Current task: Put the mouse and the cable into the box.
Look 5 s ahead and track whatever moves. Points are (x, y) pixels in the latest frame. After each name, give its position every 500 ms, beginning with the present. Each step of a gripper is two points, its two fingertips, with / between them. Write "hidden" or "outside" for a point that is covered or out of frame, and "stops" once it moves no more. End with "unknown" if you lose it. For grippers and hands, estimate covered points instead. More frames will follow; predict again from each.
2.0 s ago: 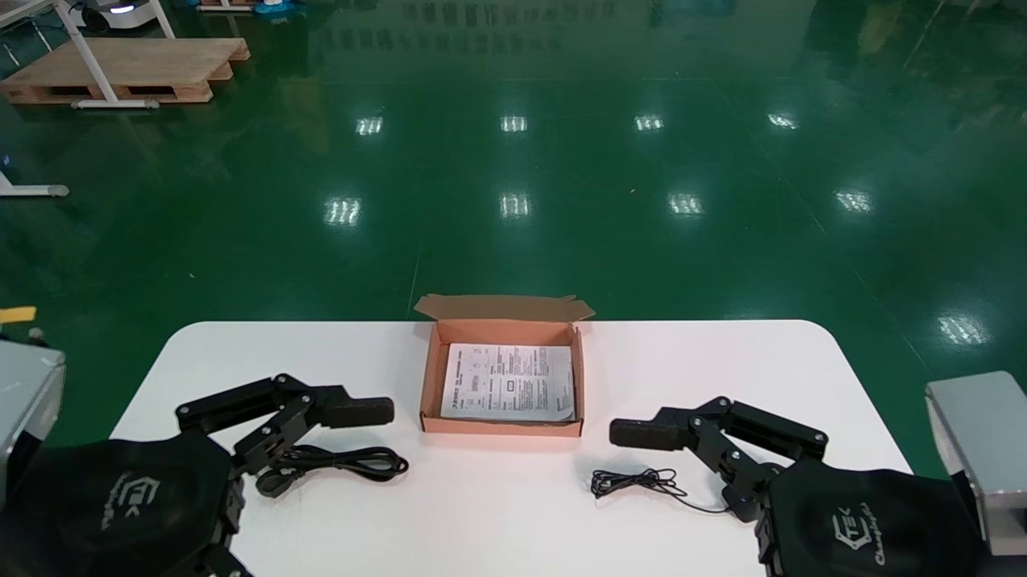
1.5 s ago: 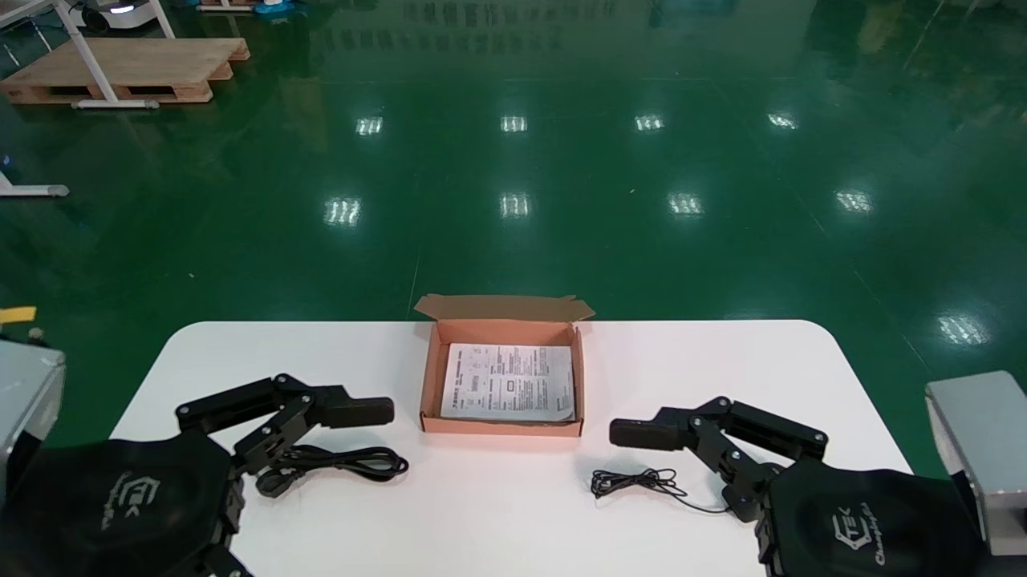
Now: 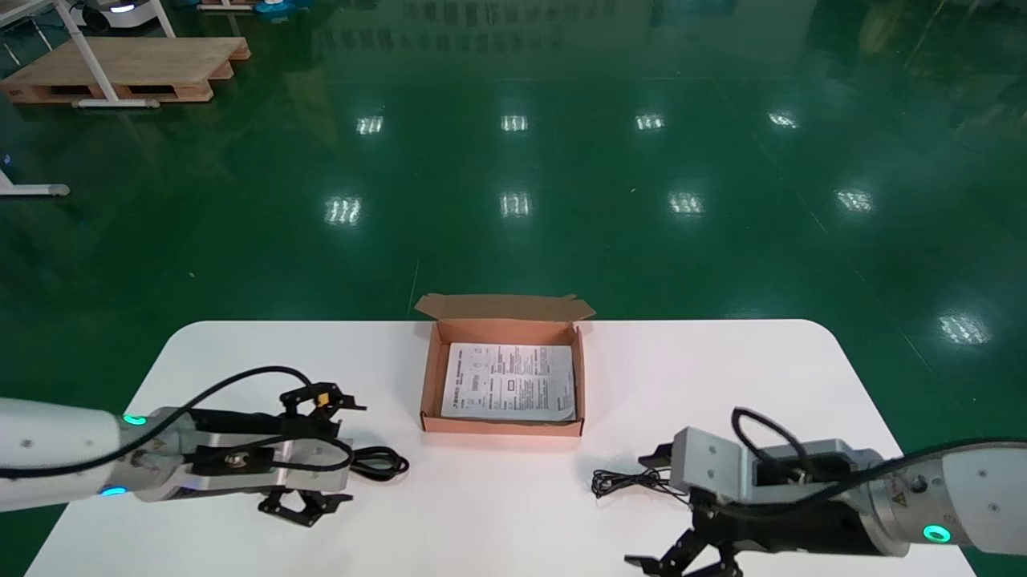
robot's left gripper: (335, 494)/(350, 426) (319, 500)/(334, 439) (321, 503)/(330, 442) (334, 486)/(340, 427) (343, 480)/(350, 422) (343, 481)/(350, 423) (343, 481)/(350, 422) (343, 480)/(350, 423) (345, 476)/(351, 426) (349, 466)/(353, 436) (351, 456)/(353, 445)
robot's right gripper: outside/(639, 496) outside/(649, 530) outside/(649, 528) outside/(645, 528) outside/(648, 526) (632, 546)/(643, 478) (629, 512)/(638, 453) (633, 509)/(641, 451) (630, 504)/(637, 455) (628, 493)/(632, 466) (628, 483)/(630, 475)

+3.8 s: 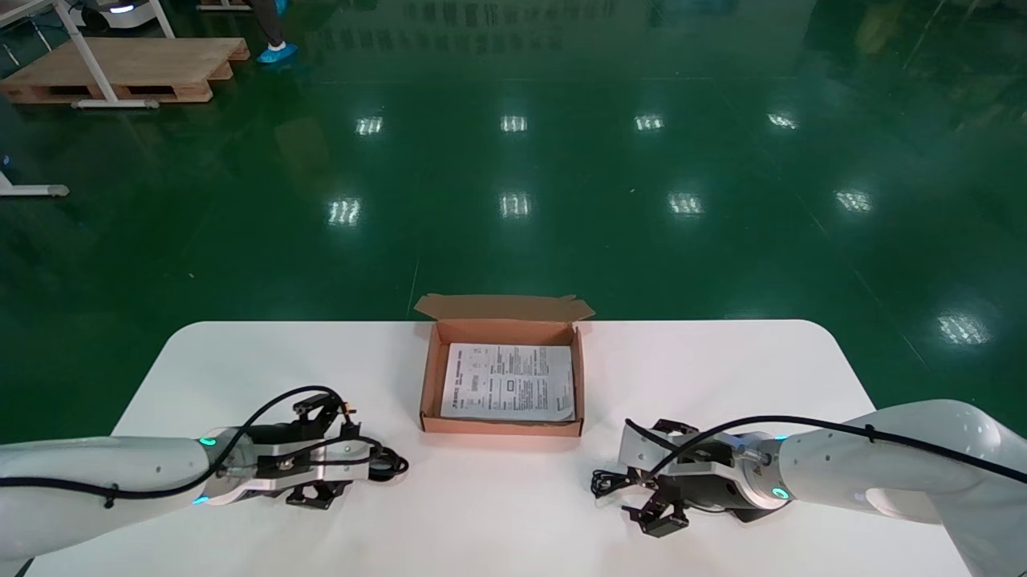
black bundled power cable: (332, 466) (334, 461) (336, 457) (333, 451) (332, 406) (399, 341) (501, 339) (531, 349) (504, 346) (505, 354) (517, 370)
black wired mouse: (767, 482) (766, 484) (765, 485) (764, 486) (770, 482) (760, 399) (731, 303) (735, 351) (772, 410) (756, 319) (761, 349)
robot's left gripper: (344, 479)/(350, 424) (347, 471)/(352, 431) (351, 459)/(353, 443) (351, 454)/(352, 446) (335, 425)/(335, 417) (410, 334)/(409, 326) (496, 347)/(496, 339) (513, 329)/(513, 321) (513, 339)/(514, 332) (509, 354)/(510, 347) (508, 357)/(510, 345)
robot's right gripper: (631, 507)/(639, 453) (629, 498)/(634, 461) (628, 486)/(630, 473) (629, 482)/(630, 476) (662, 447)/(663, 442) (736, 330)/(739, 326) (764, 279)/(768, 275) stops

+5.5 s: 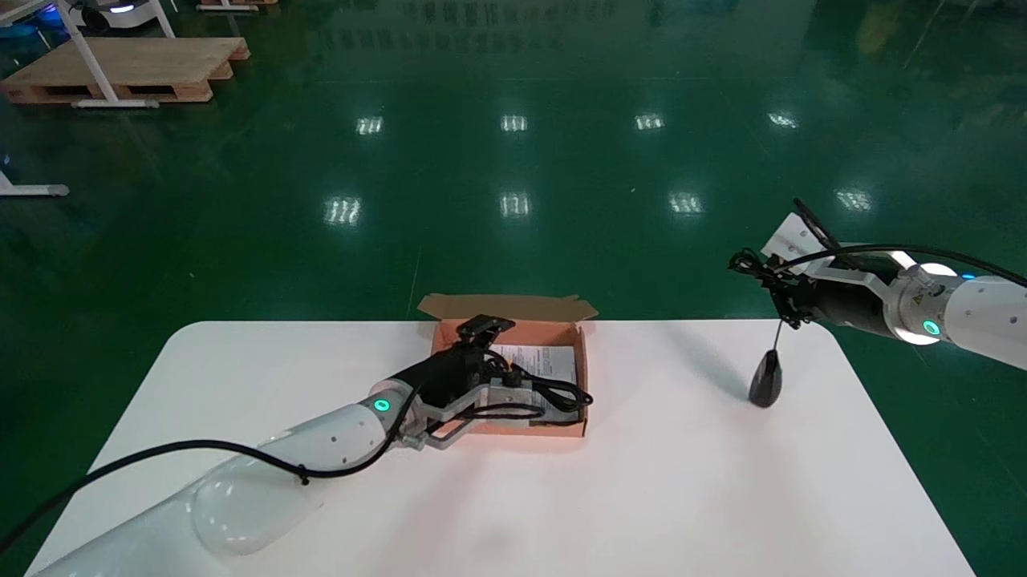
black wired mouse: (765, 378) (726, 339) (565, 314) (488, 356) (488, 355) (487, 357) (486, 361) (485, 365) (498, 393) (520, 402) (522, 401)
robot's left gripper: (478, 344)/(480, 316) (358, 292)/(346, 247) (339, 291)/(323, 240) stops
robot's right gripper: (761, 282)/(764, 278) (698, 271)/(701, 267) (563, 234)/(565, 229) (485, 292)/(485, 287) (457, 274)/(458, 268) (456, 273)/(457, 267) (461, 288)/(462, 282) (453, 275)/(454, 270) (463, 301)/(464, 296) (499, 314)/(500, 309) (503, 322)/(505, 315)

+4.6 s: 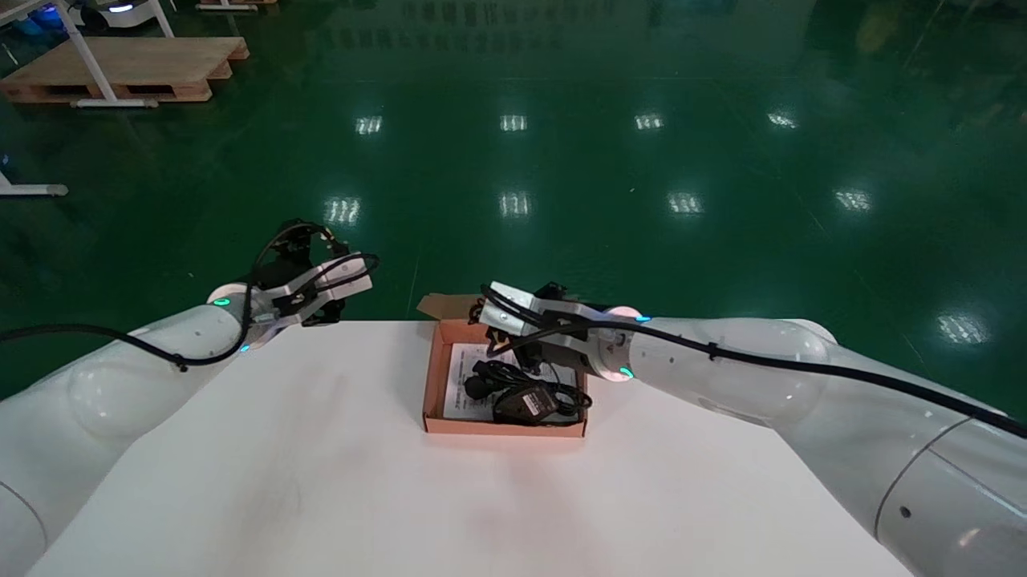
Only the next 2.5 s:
robot's left gripper: (338, 292)/(322, 240) (338, 292)/(322, 241) (356, 322)/(334, 273) (398, 361)/(367, 314) (425, 378)/(391, 325) (416, 443)/(394, 357)
robot's right gripper: (501, 318)/(503, 313) (502, 323)/(506, 313) (491, 360)/(502, 333) (472, 411)/(501, 364) (489, 433)/(524, 371) (552, 491)/(577, 395)

